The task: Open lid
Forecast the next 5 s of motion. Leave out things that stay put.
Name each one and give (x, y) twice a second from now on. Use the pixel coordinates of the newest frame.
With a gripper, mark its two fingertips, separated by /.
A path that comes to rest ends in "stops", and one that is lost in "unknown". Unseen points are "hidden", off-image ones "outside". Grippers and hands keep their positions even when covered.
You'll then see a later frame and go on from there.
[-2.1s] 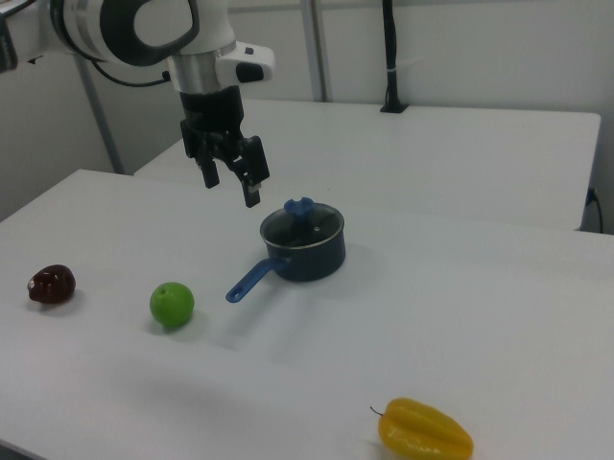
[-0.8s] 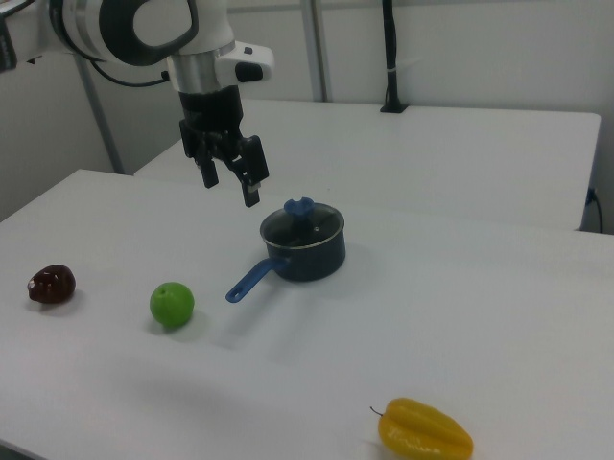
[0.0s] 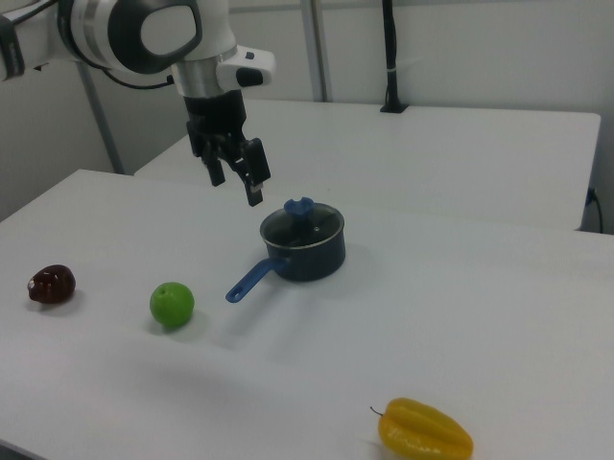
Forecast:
glass lid with blue knob: (302, 224) (302, 224) (302, 224) (302, 224) (302, 224) (302, 224) (302, 223) (302, 223) (307, 219) (315, 213) (324, 207)
gripper: (258, 202)/(224, 184) (273, 196)/(259, 168) (293, 202)/(290, 173) (298, 206)/(294, 177) (304, 210)/(299, 181) (305, 212)/(299, 185) (301, 219)/(294, 193) (303, 218)/(298, 199) (304, 218)/(300, 201) (302, 202)/(298, 185) (309, 196)/(306, 179)

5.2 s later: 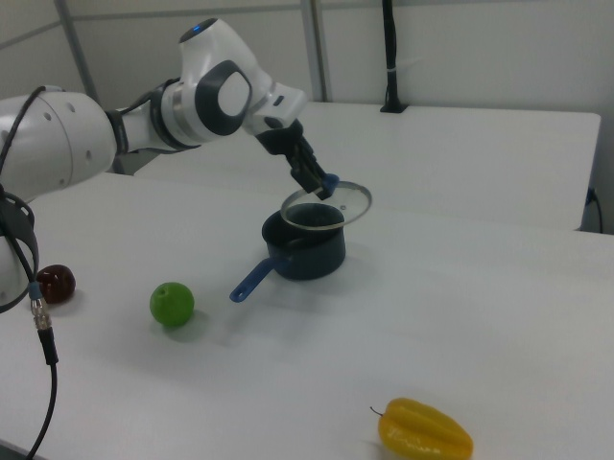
glass lid with blue knob: (327, 204) (378, 245) (402, 276) (411, 293) (415, 305) (418, 313) stops
gripper: (327, 196)/(323, 180) (384, 236)/(381, 217) (403, 272)/(399, 252) (421, 295)/(416, 273) (422, 307)/(418, 286) (422, 307)/(418, 286) (422, 312)/(418, 288) (421, 295)/(415, 262) (345, 246)/(336, 219) (252, 217)/(231, 195) (221, 208)/(188, 190)

